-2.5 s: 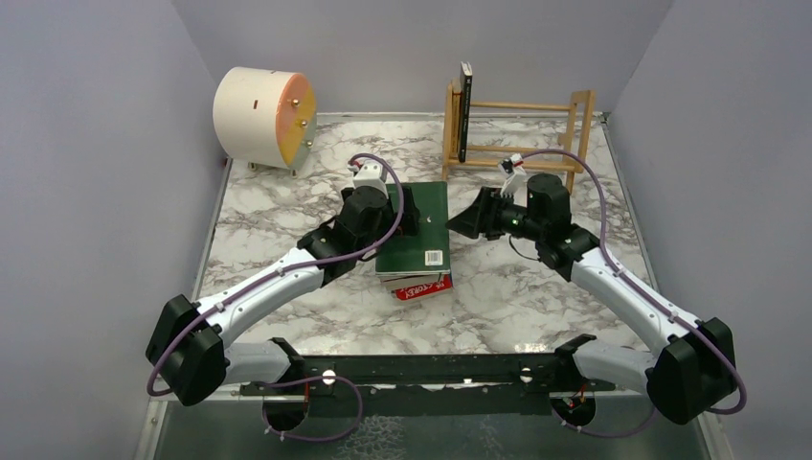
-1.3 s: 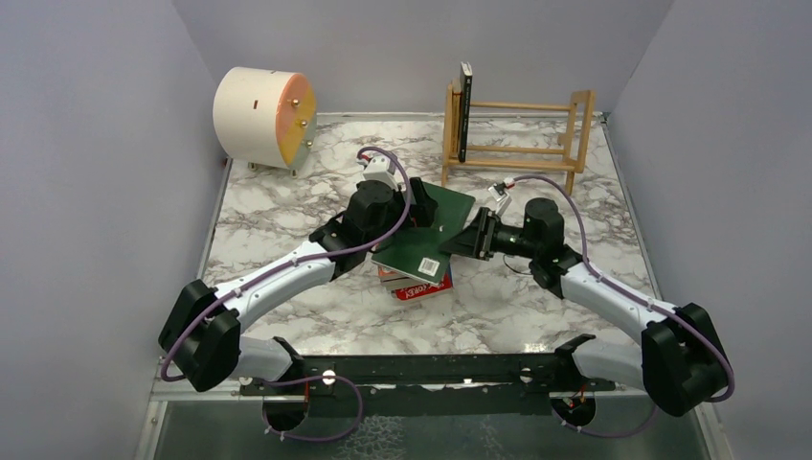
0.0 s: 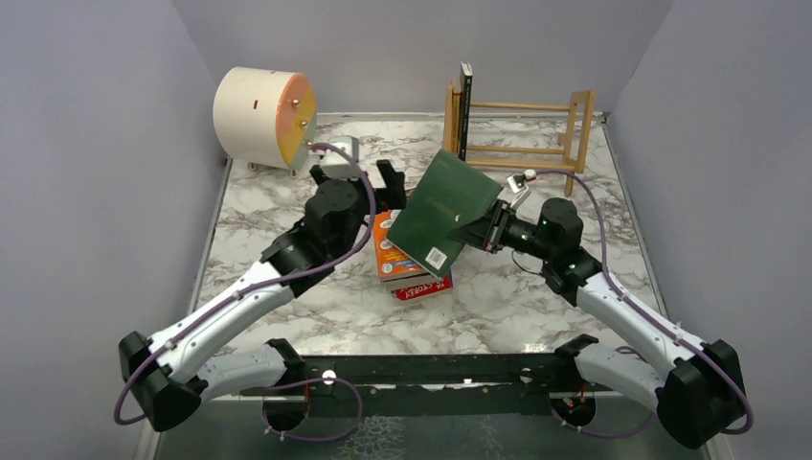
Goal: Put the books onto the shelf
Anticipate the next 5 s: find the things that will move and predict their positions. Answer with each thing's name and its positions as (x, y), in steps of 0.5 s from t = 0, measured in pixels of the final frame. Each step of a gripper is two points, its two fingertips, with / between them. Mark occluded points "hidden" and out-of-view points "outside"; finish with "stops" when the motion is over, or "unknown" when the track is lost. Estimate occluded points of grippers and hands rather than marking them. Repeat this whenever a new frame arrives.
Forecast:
dark green hardcover book: (444, 213) (508, 121) (506, 95) (496, 95) (490, 98) (483, 102) (476, 111) stops
robot's left gripper: (361, 175)/(402, 173) (350, 193)/(390, 189) (361, 195)/(400, 194) (364, 196)/(403, 195) (364, 196)/(403, 195) (364, 197)/(403, 196) (364, 197)/(403, 196) (364, 197)/(403, 196) (364, 197)/(403, 196) (364, 197)/(402, 196) (358, 206)/(395, 202)
robot's right gripper: (451, 232)/(452, 232) (503, 148)/(505, 149) (502, 118)/(505, 118) (489, 103)/(492, 103) (482, 104)/(485, 103) (483, 115)/(485, 115) (473, 129)/(476, 129) (470, 126)/(473, 126) (469, 123)/(474, 123) (476, 119)/(482, 120) (481, 143)/(490, 143)

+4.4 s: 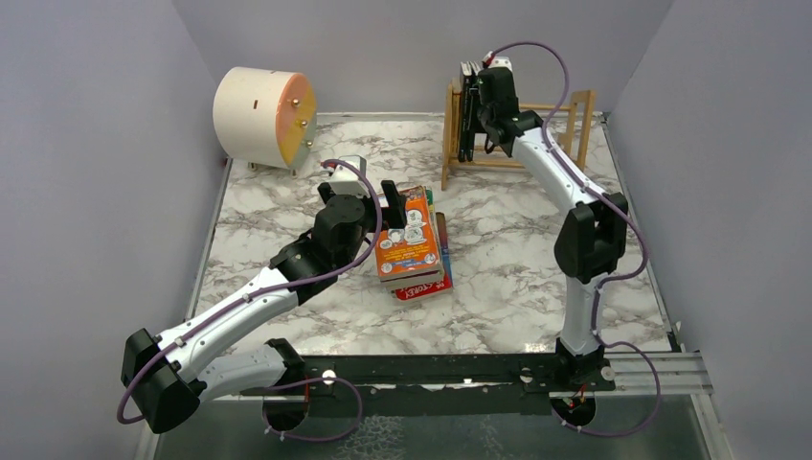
robot's left gripper: (364, 197)/(403, 196) (361, 200)/(399, 197) (364, 217)/(399, 214) (375, 221)/(409, 220) (380, 219)/(414, 218) (389, 219)/(422, 218) (387, 220)/(421, 219) (381, 229)/(415, 228) (368, 225)/(402, 223) (359, 234)/(393, 230) (341, 233)/(376, 225)
robot's right gripper: (473, 119)/(478, 120) (486, 132)/(495, 133) (458, 201)/(468, 201) (450, 215)/(457, 214) (440, 223)/(448, 221) (437, 231)/(445, 229) (436, 236)/(445, 235) (431, 236)/(448, 233) (439, 233)/(458, 230) (448, 232)/(470, 232) (448, 238)/(471, 238)

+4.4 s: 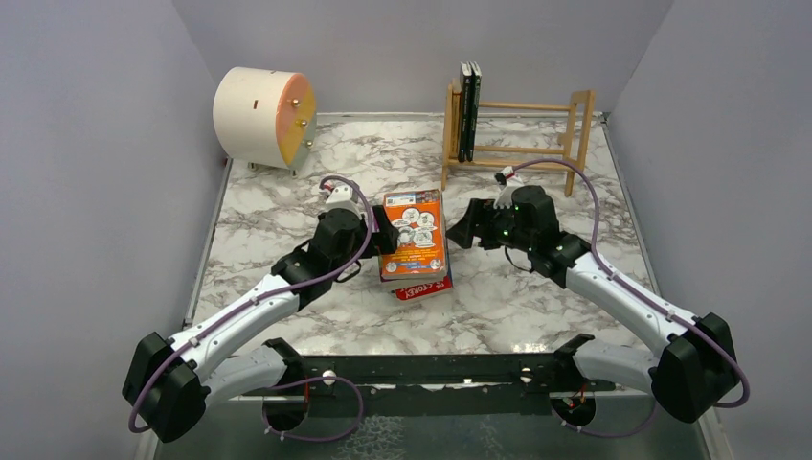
robot's left gripper: (362, 233)/(396, 230) (343, 231)/(377, 224) (349, 234)/(382, 227) (341, 237)/(376, 230) (341, 245)/(376, 239) (345, 246)/(380, 240) (349, 248)/(384, 243) (343, 238)/(379, 232) (341, 202)/(378, 195) (363, 194)/(397, 190) (363, 195)/(397, 191)
robot's right gripper: (448, 233)/(469, 232) (448, 238)/(471, 238) (450, 235)/(473, 235) (448, 235)/(471, 235) (444, 229)/(466, 228) (436, 219)/(458, 218) (428, 202)/(450, 201) (454, 185)/(478, 187) (473, 216)/(494, 213) (468, 241)/(485, 236) (467, 250)/(484, 245)

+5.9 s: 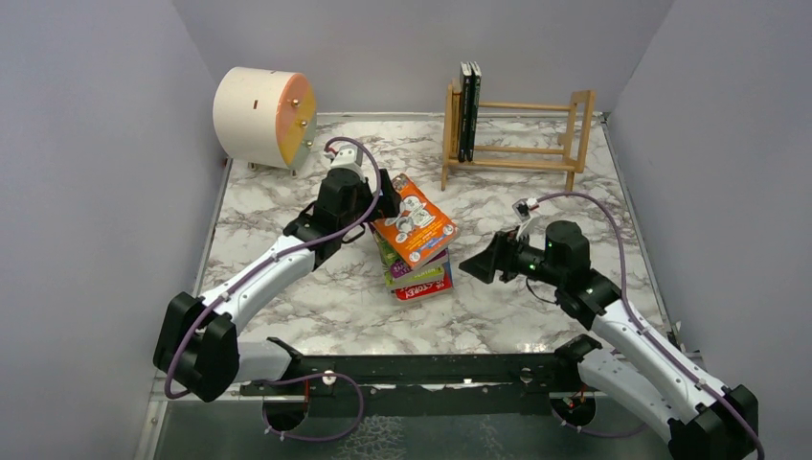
orange paperback book: (412, 222) (431, 234) (432, 234) (433, 234) (432, 234) (430, 233) (432, 224) (435, 211) stops
robot's left gripper: (367, 201)/(400, 197) (387, 209)/(420, 209) (388, 210)/(422, 208) (388, 210)/(421, 208) (388, 210)/(421, 208) (387, 210)/(421, 209) (384, 214)/(417, 212) (385, 223)/(419, 222) stops
robot's right gripper: (461, 263)/(475, 259) (453, 265)/(464, 264) (456, 267)/(465, 267) (460, 277)/(469, 281) (455, 265)/(462, 271) (451, 260)/(454, 263) (447, 240)/(450, 241) (446, 212)/(448, 214) (441, 199)/(446, 203) (447, 208)/(451, 213) (455, 220)/(457, 227)

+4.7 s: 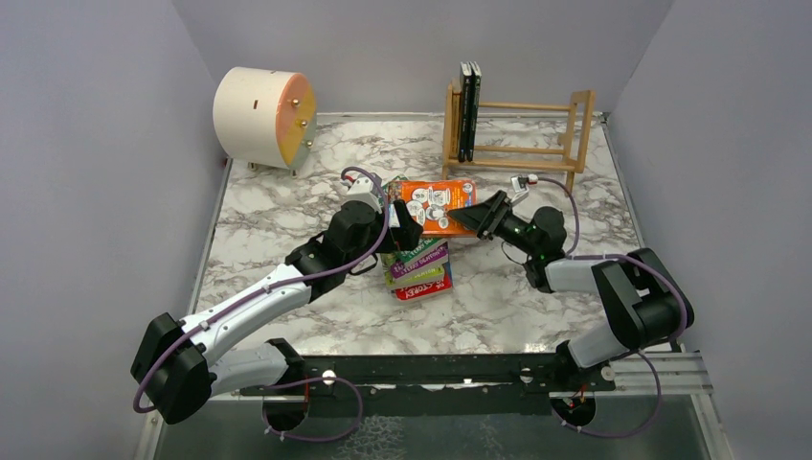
orange paperback book: (438, 207) (438, 207) (438, 198) (467, 148) (512, 99) (514, 106) (489, 139) (478, 159) (478, 165) (478, 167) (483, 172)
robot's left gripper: (388, 229)/(421, 228) (388, 229)/(421, 228) (389, 229)/(422, 229) (384, 224)/(418, 223) (384, 222)/(418, 222) (389, 212)/(423, 213) (401, 156)/(433, 156) (412, 127)/(445, 125) (411, 143)/(443, 141) (410, 156)/(441, 155) (422, 163)/(453, 163)
robot's right gripper: (449, 212)/(453, 218) (458, 220)/(459, 225) (460, 217)/(460, 219) (486, 149)/(489, 150) (529, 110)/(536, 112) (528, 122)/(535, 123) (506, 153)/(511, 152) (502, 169)/(507, 167) (500, 173)/(506, 171) (499, 169)/(504, 167) (499, 162)/(504, 159)

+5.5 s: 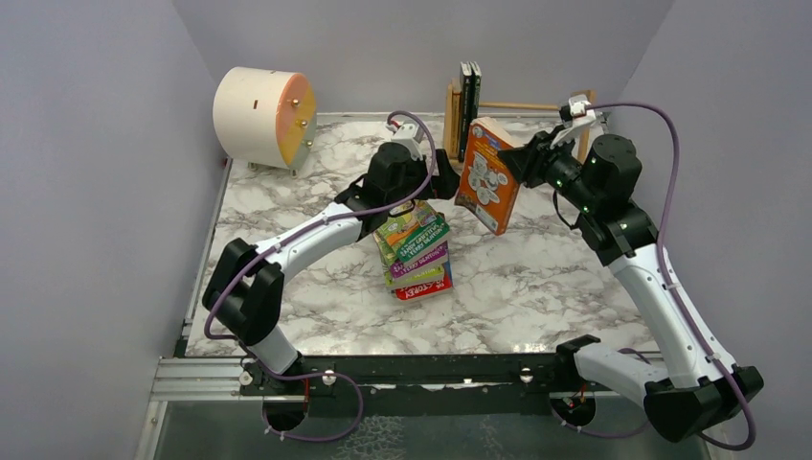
orange paperback book: (490, 177) (500, 145) (510, 112) (496, 111) (487, 115) (485, 119) stops
robot's left gripper: (429, 177)/(460, 179) (386, 155)/(423, 153) (380, 174)/(416, 172) (380, 178)/(416, 176) (379, 187)/(414, 185) stops
robot's right gripper: (501, 151)/(506, 149) (516, 117)/(522, 117) (518, 84)/(525, 85) (500, 80)/(507, 80) (489, 82)/(495, 82) (484, 88)/(491, 88) (481, 93)/(487, 93) (475, 90)/(493, 93) (485, 85)/(504, 87) (482, 93)/(496, 95) (475, 100)/(489, 101)

